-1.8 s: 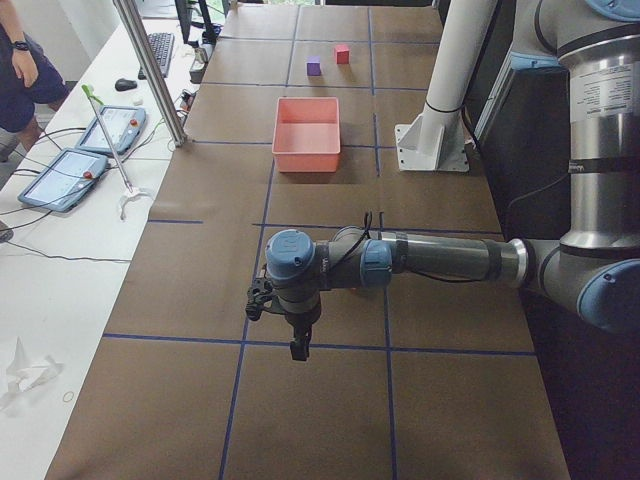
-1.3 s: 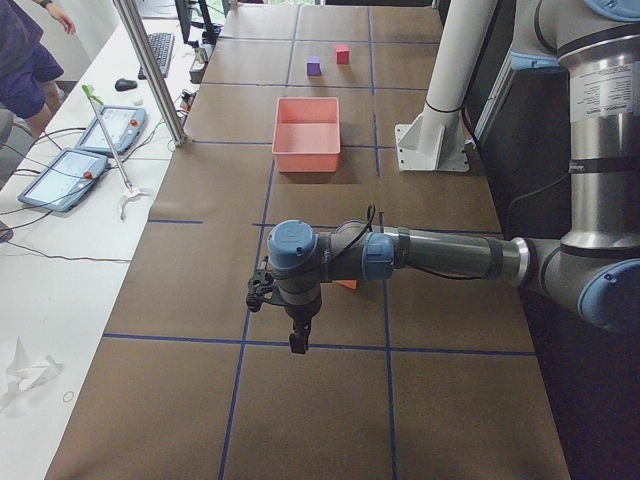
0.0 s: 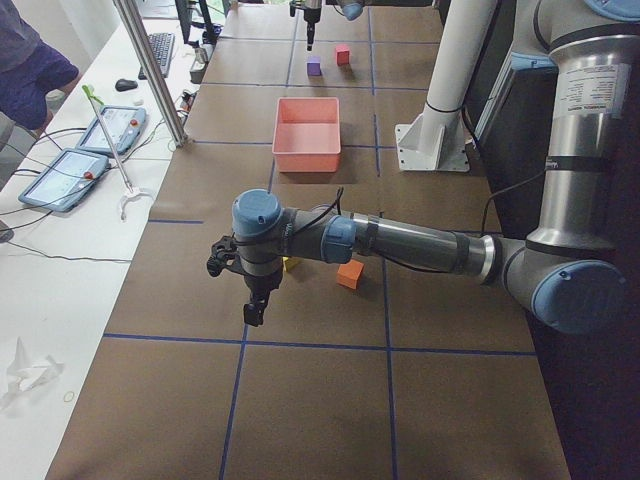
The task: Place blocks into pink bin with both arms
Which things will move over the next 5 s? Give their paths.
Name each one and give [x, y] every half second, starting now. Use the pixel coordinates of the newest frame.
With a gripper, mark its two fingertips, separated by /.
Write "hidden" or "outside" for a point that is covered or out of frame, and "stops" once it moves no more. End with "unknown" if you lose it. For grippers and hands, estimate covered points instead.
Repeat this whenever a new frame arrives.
purple block: [314, 66] [314, 66] [314, 66] [312, 65] [304, 61] [309, 76] [313, 100] [317, 124] [318, 133] stops
robot's left gripper: [259, 322]/[274, 289] [259, 321]/[274, 288] [259, 320]/[274, 287] [259, 320]/[274, 287] [259, 319]/[274, 287] [259, 320]/[274, 287] [258, 319]/[273, 286] [252, 306]/[271, 277] [254, 275]/[275, 252] [267, 255]/[287, 235] [273, 254]/[295, 237]
robot's right gripper: [311, 50]/[311, 40] [316, 64]/[316, 53] [317, 69]/[316, 59] [316, 68]/[315, 61] [307, 64]/[308, 58] [309, 81]/[312, 74] [317, 109]/[321, 101] [319, 112]/[324, 98] [303, 82]/[305, 68] [295, 52]/[293, 39] [296, 33]/[292, 21]

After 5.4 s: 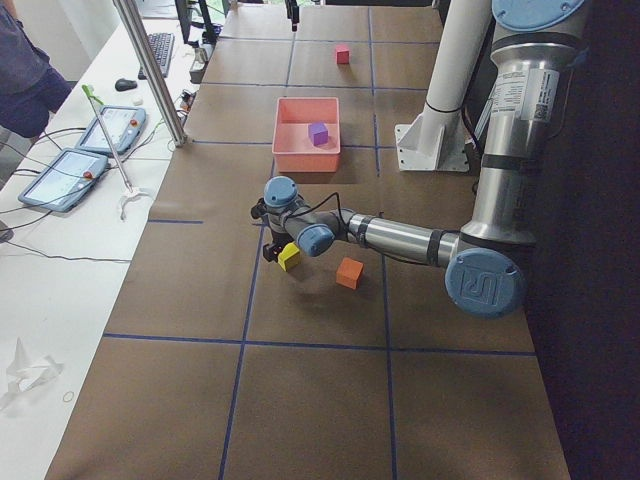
yellow block: [287, 254] [287, 254] [285, 249] [280, 232] [275, 215] [285, 167] [298, 138] [311, 152] stops
robot's left gripper: [277, 260]/[298, 243] [278, 264]/[298, 246] [287, 261]/[304, 245] [288, 254]/[299, 243] [275, 222]/[284, 210] [277, 170]/[282, 158] [303, 139]/[305, 127] [308, 136]/[311, 118] stops
robot's right gripper: [296, 32]/[292, 20] [297, 32]/[292, 20] [297, 32]/[293, 20] [298, 31]/[293, 20] [301, 26]/[295, 14] [311, 22]/[304, 11] [324, 24]/[317, 13] [334, 30]/[328, 21] [342, 47]/[336, 38] [346, 54]/[340, 44] [347, 57]/[342, 49]

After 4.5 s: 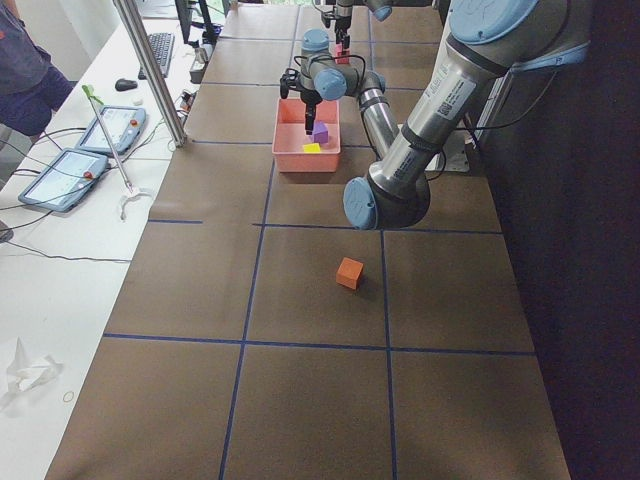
red block: [342, 54] [340, 52] [338, 49] hidden hidden hidden [298, 127] stops
robot's left gripper: [309, 134]/[312, 116] [309, 135]/[311, 117] [311, 139]/[314, 121] [311, 153]/[320, 135] [304, 181]/[317, 164] [305, 206]/[321, 189] [319, 233]/[336, 214] [329, 260]/[343, 238] [336, 274]/[346, 250] [345, 280]/[355, 257] [345, 283]/[355, 261]
robot's right gripper: [346, 54]/[340, 44] [346, 56]/[342, 49] [343, 56]/[339, 50] [325, 58]/[323, 51] [313, 66]/[313, 59] [308, 87]/[310, 78] [308, 91]/[311, 78] [304, 85]/[306, 72] [306, 82]/[307, 69] stops

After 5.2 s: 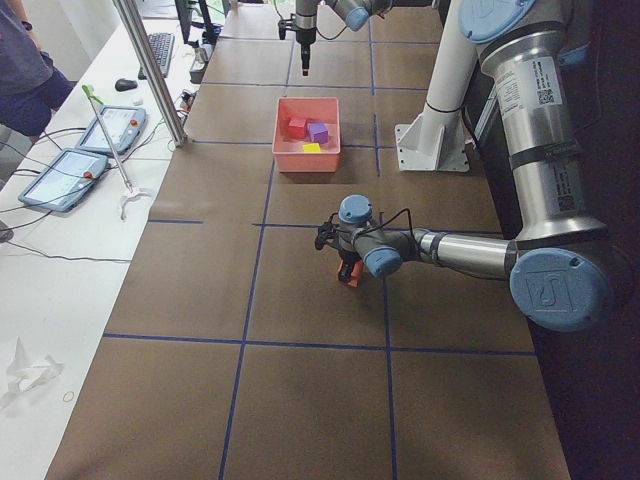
orange block: [350, 273] [350, 259] [330, 201] [311, 147] [300, 121] [298, 133] [289, 140] stops
robot's left gripper: [347, 280]/[354, 264] [346, 265]/[353, 251] [324, 216]/[329, 204] [310, 152]/[313, 141] [300, 121]/[301, 111] [300, 125]/[302, 109] [292, 149]/[298, 132] [263, 202]/[276, 182] [264, 283]/[278, 254] [300, 335]/[308, 300] [309, 342]/[316, 307]
robot's right gripper: [307, 75]/[306, 62] [299, 51]/[296, 40] [303, 27]/[297, 17] [314, 9]/[307, 0] outside outside outside outside outside stops

